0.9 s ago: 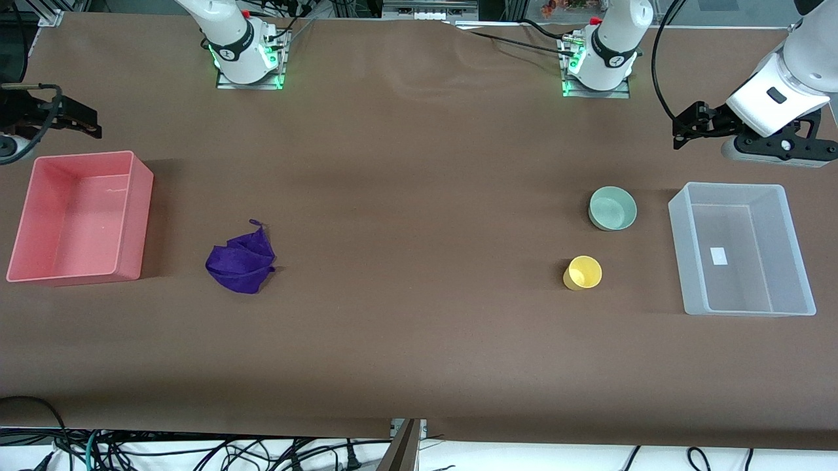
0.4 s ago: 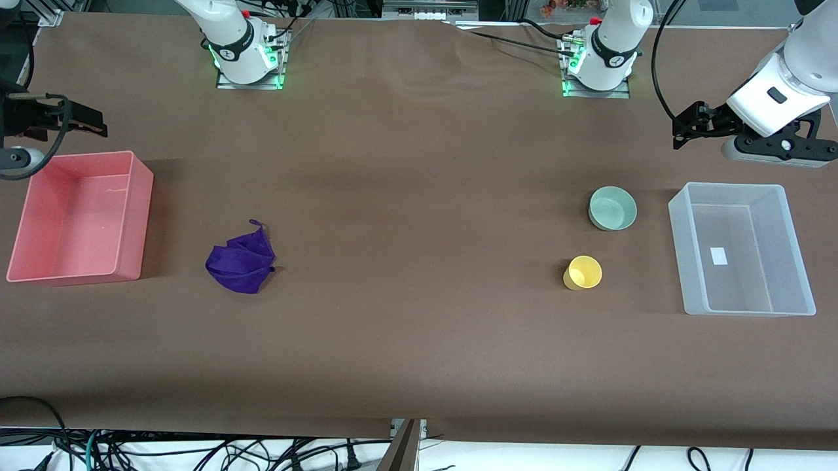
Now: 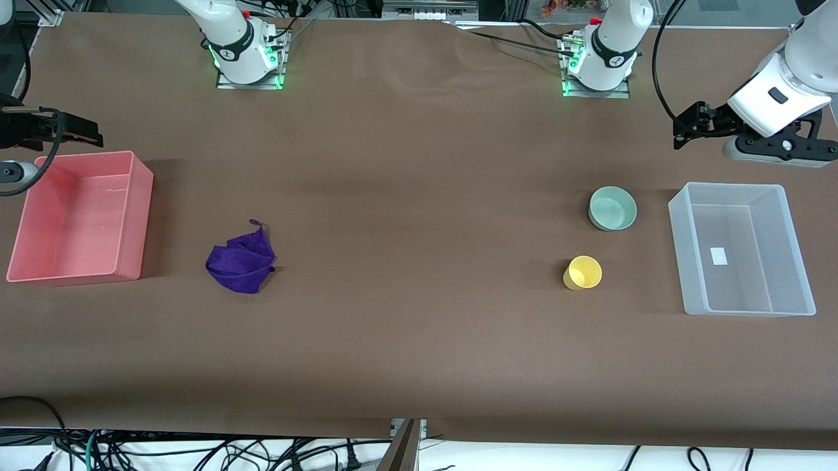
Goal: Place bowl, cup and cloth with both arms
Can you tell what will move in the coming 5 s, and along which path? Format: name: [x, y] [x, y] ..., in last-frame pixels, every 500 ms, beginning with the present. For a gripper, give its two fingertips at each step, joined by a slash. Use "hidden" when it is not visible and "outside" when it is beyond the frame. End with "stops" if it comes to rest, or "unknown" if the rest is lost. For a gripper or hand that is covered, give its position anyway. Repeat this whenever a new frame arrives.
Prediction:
purple cloth: [241, 260] [241, 260] [241, 260] [241, 260] [241, 260] [241, 260] [241, 260] [180, 239] [112, 214] [44, 190] [65, 181]
pale green bowl: [611, 208] [611, 208] [611, 208] [611, 208] [611, 208] [611, 209] [611, 209] [643, 215] [678, 221] [714, 227] [719, 230]
robot's left gripper: [676, 145]/[730, 149] [669, 145]/[721, 151] [658, 160]/[704, 178] [640, 176]/[674, 203] [633, 203]/[655, 233] [617, 213]/[635, 240] [619, 225]/[624, 232] [661, 226]/[661, 227] [738, 231]/[739, 232] [725, 243]/[730, 253] [723, 216]/[749, 246]
robot's right gripper: [43, 145]/[98, 141] [41, 144]/[97, 141] [41, 144]/[97, 141] [42, 150]/[97, 146] [112, 222]/[157, 216] [183, 268]/[221, 260] [221, 271]/[255, 262] [236, 271]/[254, 266] [187, 260]/[193, 258] [40, 199]/[46, 196] [59, 186]/[64, 183]

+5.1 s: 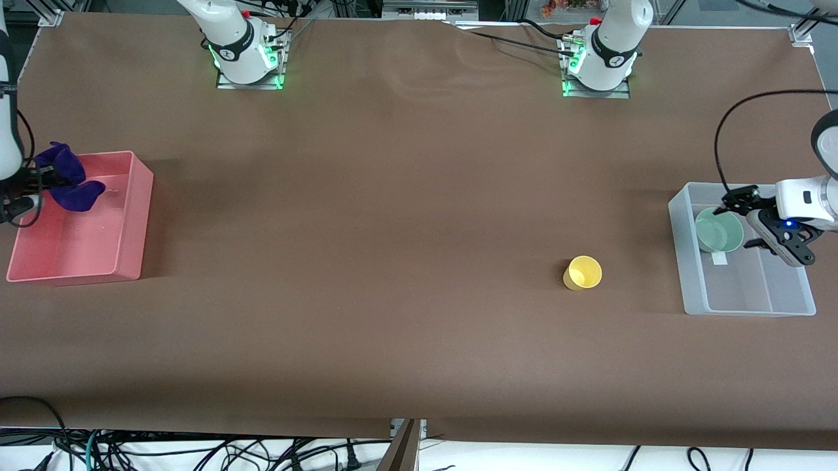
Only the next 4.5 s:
purple cloth: [68, 181] [95, 184] stops
yellow cup: [583, 272] [583, 272] [583, 272] [583, 272] [584, 262] [662, 223] [739, 220] [718, 233] stops
robot's left gripper: [717, 212]/[746, 241] [626, 232]/[662, 237] [601, 273]/[635, 267] [584, 267]/[601, 266] [595, 262]/[596, 262] [682, 223]/[684, 223] [759, 229]/[761, 230] [737, 239]/[746, 245] [725, 207]/[762, 221] [685, 150]/[734, 152]
robot's right gripper: [63, 185]/[68, 182] [60, 191]/[78, 182] [30, 204]/[72, 188] [40, 204]/[91, 192] [17, 180]/[74, 174] [61, 167]/[116, 164] [54, 165]/[109, 163] stops

